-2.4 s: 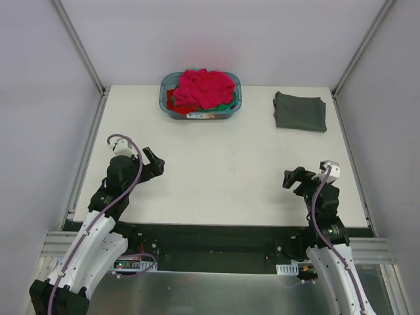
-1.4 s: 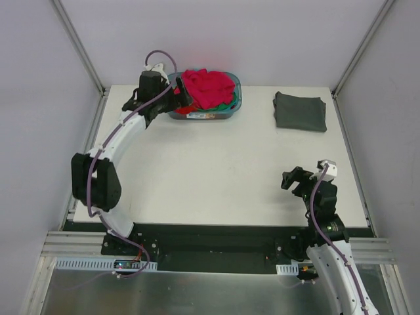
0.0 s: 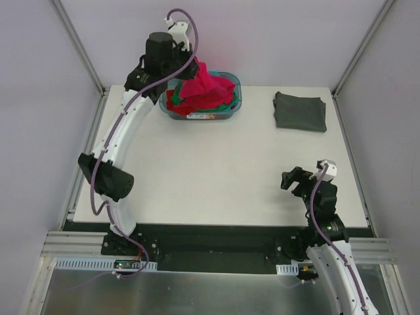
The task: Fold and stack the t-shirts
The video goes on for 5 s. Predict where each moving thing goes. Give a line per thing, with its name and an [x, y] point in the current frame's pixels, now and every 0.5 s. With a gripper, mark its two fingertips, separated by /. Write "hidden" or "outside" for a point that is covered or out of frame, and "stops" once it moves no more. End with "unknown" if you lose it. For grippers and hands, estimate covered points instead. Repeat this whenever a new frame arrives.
pink t-shirt: [205, 87] [217, 132] [231, 187] [224, 190] [215, 189] [212, 188] [208, 173] [198, 129] [208, 107] [229, 105] [214, 137]
robot's left gripper: [199, 67]/[199, 67] [215, 65]/[216, 66] [205, 113]/[206, 114] [167, 158]/[168, 157] [157, 162]/[157, 161] [157, 162]/[158, 162] [160, 134]/[161, 134] [124, 67]/[125, 66] [134, 35]/[134, 35] [157, 35]/[158, 35] [139, 150]/[141, 149]
robot's right gripper: [284, 173]/[304, 178] [285, 172]/[305, 177] [279, 175]/[299, 179] [249, 199]/[268, 196] [246, 214]/[265, 211] [251, 207]/[253, 207] [259, 173]/[259, 173] [289, 116]/[289, 116] [306, 85]/[306, 85] [326, 81]/[326, 81] [253, 197]/[254, 197]

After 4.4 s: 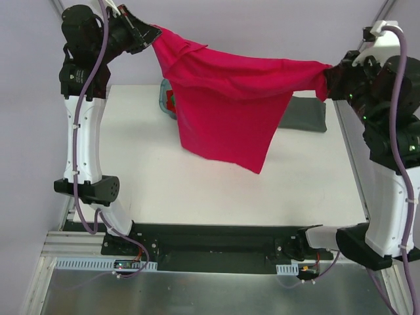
pink t-shirt: [232, 98] [217, 130] [203, 162] [195, 184] [202, 183] [209, 182] [209, 178] [204, 171] [201, 167] stops
robot's left gripper: [159, 28]/[159, 28] [144, 126]/[144, 125] [124, 165]/[140, 148] [162, 188]/[181, 177] [164, 168]/[183, 159] [171, 159]/[192, 154] [173, 182]/[194, 177] [155, 159]/[174, 150] [150, 154]/[170, 145] [143, 210]/[161, 197] [145, 224]/[157, 215]
robot's right gripper: [327, 70]/[327, 70] [264, 176]/[264, 176] [238, 179]/[256, 179] [221, 148]/[238, 147] [235, 169]/[253, 172] [235, 192]/[256, 191] [246, 175]/[267, 176] [250, 173]/[270, 176] [251, 163]/[271, 166] [255, 180]/[274, 184] [254, 183]/[273, 186]

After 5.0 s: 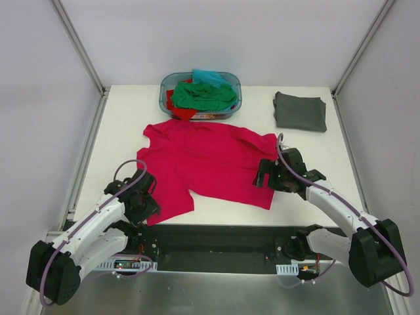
pink t-shirt: [201, 167] [201, 167] [203, 166] [205, 165] [205, 165] [205, 165] [208, 154] [213, 135] [184, 144] [197, 160] [209, 178]
robot's left gripper: [145, 225]/[157, 215] [153, 220]/[154, 219] [156, 207]/[157, 207] [158, 199]/[159, 199] [158, 199]/[159, 198] [156, 197]/[157, 197] [151, 171]/[151, 171] [121, 99]/[121, 99] [36, 59]/[37, 59] [97, 32]/[97, 32] [168, 111]/[168, 111]
robot's right gripper: [254, 183]/[273, 186] [253, 185]/[273, 188] [256, 191]/[276, 194] [259, 199]/[275, 203] [262, 202]/[271, 205] [265, 203]/[268, 204] [266, 179]/[266, 179] [292, 122]/[292, 122] [333, 130]/[333, 130] [323, 127]/[323, 127] [275, 139]/[290, 144]

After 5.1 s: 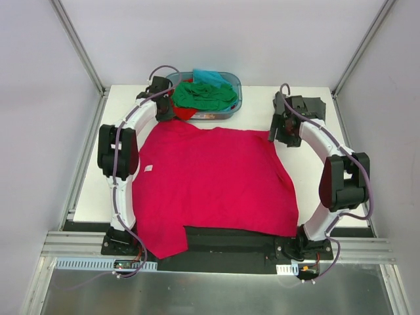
robot's left gripper: [169, 119]/[170, 119] [169, 122]/[170, 121] [167, 124]/[168, 124] [165, 123]/[165, 123] [165, 124]/[166, 124] [165, 126]/[165, 125] [163, 125]/[164, 125] [164, 125]/[164, 125] [164, 125]/[165, 125] [165, 124]/[165, 124] [161, 115]/[161, 115]
robot's right gripper: [271, 142]/[287, 145] [255, 138]/[268, 135] [272, 137]/[272, 137] [275, 136]/[286, 133] [254, 137]/[262, 133] [265, 137]/[266, 136] [290, 135]/[300, 132] [282, 133]/[293, 130] [286, 135]/[294, 134] [287, 134]/[287, 134] [284, 128]/[284, 128]

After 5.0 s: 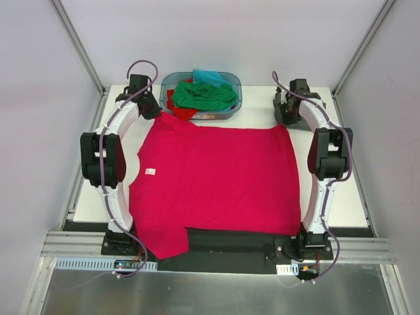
pink t-shirt: [211, 182] [211, 186] [211, 190] [211, 192] [211, 195] [211, 195] [211, 192] [207, 174] [204, 169] stops
robot's left gripper: [160, 114]/[161, 114] [155, 135]/[156, 135] [150, 156]/[150, 155] [147, 163]/[147, 163] [143, 185]/[148, 179] [141, 172]/[157, 154] [156, 165]/[172, 150] [154, 143]/[169, 129] [142, 142]/[159, 128] [166, 171]/[183, 161] [171, 164]/[187, 153]
robot's right gripper: [284, 126]/[284, 126] [287, 135]/[287, 135] [294, 139]/[294, 139] [296, 142]/[296, 142] [300, 160]/[304, 160] [283, 160]/[305, 162] [265, 159]/[284, 164] [264, 140]/[281, 147] [272, 147]/[291, 151] [254, 170]/[270, 173] [255, 173]/[272, 176]

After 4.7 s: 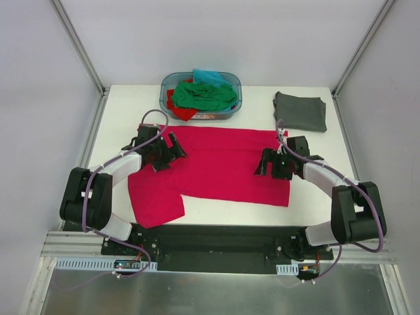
robot's left gripper: [170, 165]/[187, 155] [175, 163]/[189, 154] [173, 158]/[180, 155] [175, 162]/[184, 160] [178, 156]/[185, 156] [178, 158]/[181, 158] [169, 141]/[173, 141] [168, 146]/[179, 145] [176, 161]/[184, 161] [176, 157]/[178, 157] [168, 142]/[172, 142]

